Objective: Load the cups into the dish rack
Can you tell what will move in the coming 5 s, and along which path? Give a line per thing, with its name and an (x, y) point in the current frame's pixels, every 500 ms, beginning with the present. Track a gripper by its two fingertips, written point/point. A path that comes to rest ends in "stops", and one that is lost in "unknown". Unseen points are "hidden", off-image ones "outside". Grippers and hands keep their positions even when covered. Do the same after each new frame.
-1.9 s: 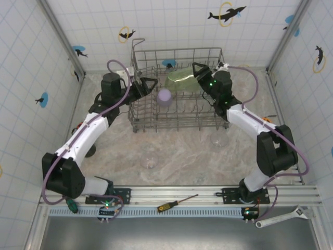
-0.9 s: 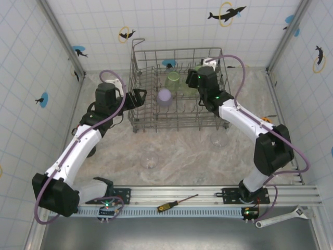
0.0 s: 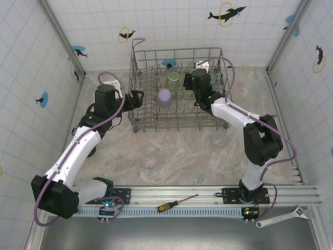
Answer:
translucent green cup: (190, 85) (188, 91) (186, 96) (187, 97) (187, 98) (187, 98) (188, 98) (187, 98) (184, 100) stops
robot's left gripper: (127, 98)/(143, 94) (127, 101)/(143, 97) (127, 102)/(144, 98) (127, 103)/(144, 99) (127, 103)/(143, 99) (125, 104)/(142, 100) (115, 107)/(133, 102) (107, 110)/(125, 102) (106, 110)/(123, 101) (113, 102)/(129, 92) (98, 98)/(116, 88)
robot's right gripper: (187, 73)/(201, 74) (185, 78)/(198, 79) (180, 84)/(193, 83) (176, 85)/(192, 83) (177, 82)/(195, 81) (180, 75)/(200, 75) (189, 89)/(209, 90) (193, 103)/(212, 104) (199, 104)/(217, 105) (205, 103)/(223, 105) (221, 103)/(239, 107)

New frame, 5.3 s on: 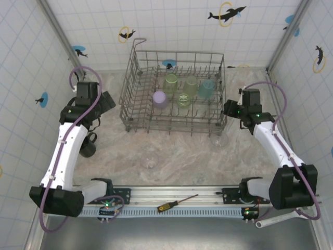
black mug: (86, 146) (86, 146) (86, 146) (86, 146) (86, 146) (86, 146) (86, 146) (87, 146) (89, 145) (91, 136) (95, 113)
robot's left gripper: (90, 110)/(109, 99) (78, 114)/(96, 101) (74, 118)/(91, 105) (78, 138)/(93, 124) (81, 151)/(96, 137) (85, 151)/(98, 138) (83, 143)/(99, 132) (84, 143)/(99, 132) (92, 143)/(95, 141) (94, 138)/(95, 138) (90, 110)/(91, 110)
robot's right gripper: (225, 105)/(238, 109) (228, 103)/(235, 105) (228, 99)/(236, 101) (221, 92)/(231, 93) (213, 94)/(223, 95) (207, 95)/(217, 95) (202, 93)/(213, 93) (201, 95)/(213, 95) stops

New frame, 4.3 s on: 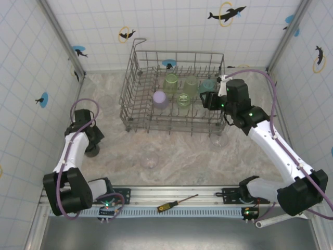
black mug: (90, 145) (93, 122) (97, 99) (119, 76) (152, 69) (176, 69) (186, 70) (191, 71) (194, 73) (196, 74) (200, 77)
robot's left gripper: (94, 141)/(95, 140) (89, 118)/(90, 117) (94, 97)/(95, 97) (113, 73)/(113, 72) (151, 68)/(151, 67) (174, 70)/(175, 69) (185, 71)/(185, 70) (187, 70)/(187, 69) (190, 73)/(190, 72) (192, 74)/(192, 74) (194, 76)/(194, 74)
robot's right gripper: (201, 95)/(213, 95) (201, 96)/(214, 96) (197, 95)/(209, 95) (187, 87)/(195, 90) (184, 78)/(189, 84) (186, 75)/(188, 83) (191, 72)/(190, 81) (193, 71)/(192, 78) (196, 70)/(195, 77) (197, 70)/(195, 76) (200, 72)/(201, 77)

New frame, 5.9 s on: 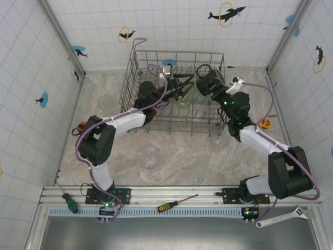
black mug: (210, 82) (210, 87) (206, 93) (206, 95) (206, 96) (206, 97) (206, 97) (203, 103) stops
robot's left gripper: (194, 83)/(194, 77) (187, 85)/(187, 78) (173, 85)/(175, 80) (171, 90)/(174, 84) (170, 91)/(174, 85) (170, 91)/(174, 86) (170, 92)/(174, 87) (170, 93)/(174, 87) (169, 94)/(174, 88) (165, 94)/(171, 87) (154, 97)/(163, 90)
robot's right gripper: (208, 77)/(216, 82) (205, 84)/(217, 87) (200, 92)/(215, 91) (200, 95)/(215, 93) (199, 93)/(214, 91) (200, 95)/(215, 93) (200, 97)/(214, 95) (198, 97)/(215, 95) (198, 95)/(216, 93) (204, 81)/(223, 83) (212, 86)/(231, 89)

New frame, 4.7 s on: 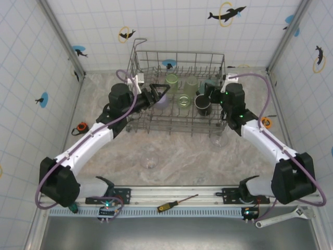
clear plastic cup: (149, 159) (149, 159) (149, 159) (149, 159) (148, 158) (148, 157) (147, 153) (150, 143) (159, 130) (170, 113) (171, 96)
robot's left gripper: (161, 94)/(169, 87) (149, 102)/(160, 95) (135, 121)/(150, 115) (127, 140)/(144, 135) (134, 157)/(146, 154) (140, 160)/(145, 159) (141, 158)/(142, 158) (145, 144)/(146, 144) (153, 132)/(153, 132) (160, 116)/(161, 116) (163, 99)/(163, 99)
robot's right gripper: (206, 84)/(225, 86) (214, 92)/(233, 95) (217, 102)/(236, 106) (220, 104)/(238, 109) (222, 105)/(239, 110) (221, 103)/(238, 109) (220, 103)/(237, 109) (217, 105)/(233, 111) (213, 106)/(229, 112) (212, 104)/(227, 110) (206, 96)/(220, 102)

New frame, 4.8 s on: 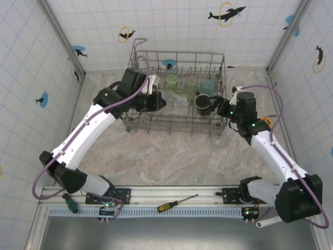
clear plastic cup: (174, 103) (168, 87) (171, 78) (173, 74) (173, 77) (171, 79) (170, 72) (162, 76) (153, 81) (142, 88) (140, 97)
robot's left gripper: (165, 104)/(165, 104) (158, 90)/(159, 90) (167, 82)/(167, 82) (169, 78)/(169, 78) (169, 82)/(169, 81) (169, 84)/(169, 80) (155, 80)/(159, 70) (121, 66)/(129, 56) (104, 87)/(115, 76) (101, 106)/(115, 96) (100, 114)/(115, 105)
robot's right gripper: (209, 99)/(224, 105) (201, 90)/(213, 96) (193, 79)/(198, 86) (184, 75)/(185, 82) (178, 70)/(177, 76) (176, 71)/(176, 76) (177, 63)/(180, 67) (163, 68)/(173, 68) (148, 80)/(160, 75) (135, 89)/(145, 81) (133, 100)/(142, 91)

